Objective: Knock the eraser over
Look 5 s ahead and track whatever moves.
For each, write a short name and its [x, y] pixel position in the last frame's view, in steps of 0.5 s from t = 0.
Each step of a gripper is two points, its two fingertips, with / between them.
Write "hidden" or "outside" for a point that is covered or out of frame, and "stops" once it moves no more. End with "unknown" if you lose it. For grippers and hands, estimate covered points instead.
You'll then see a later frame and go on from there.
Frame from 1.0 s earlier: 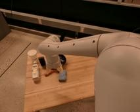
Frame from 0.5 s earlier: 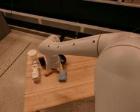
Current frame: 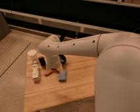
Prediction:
robot's right gripper: [48, 74]/[62, 72] [48, 74]/[62, 72] [48, 74]/[62, 72] [49, 72]/[63, 71] [45, 64]/[59, 62] [44, 64]/[58, 62] [49, 58]/[62, 55] [48, 53]/[61, 50] [48, 53]/[60, 50] [42, 60]/[54, 56] [45, 62]/[56, 58]

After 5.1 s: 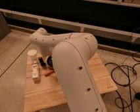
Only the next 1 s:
robot's right gripper: [45, 62]/[56, 58] [43, 63]/[53, 59] [40, 60]/[49, 54]

